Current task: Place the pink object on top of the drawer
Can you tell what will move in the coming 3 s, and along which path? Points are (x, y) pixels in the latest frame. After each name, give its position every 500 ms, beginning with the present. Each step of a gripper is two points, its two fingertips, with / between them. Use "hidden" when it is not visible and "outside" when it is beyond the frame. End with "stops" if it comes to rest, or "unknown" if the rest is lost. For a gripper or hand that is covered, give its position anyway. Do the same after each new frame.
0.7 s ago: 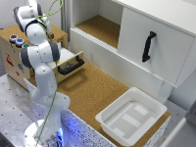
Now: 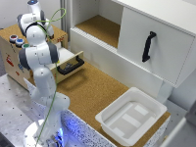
gripper: (46, 36)/(42, 34) (46, 34)/(41, 33) (43, 31)/(32, 30) (39, 30)/(28, 32) (44, 29)/(33, 33) (51, 34)/(42, 38) (58, 40)/(50, 44)

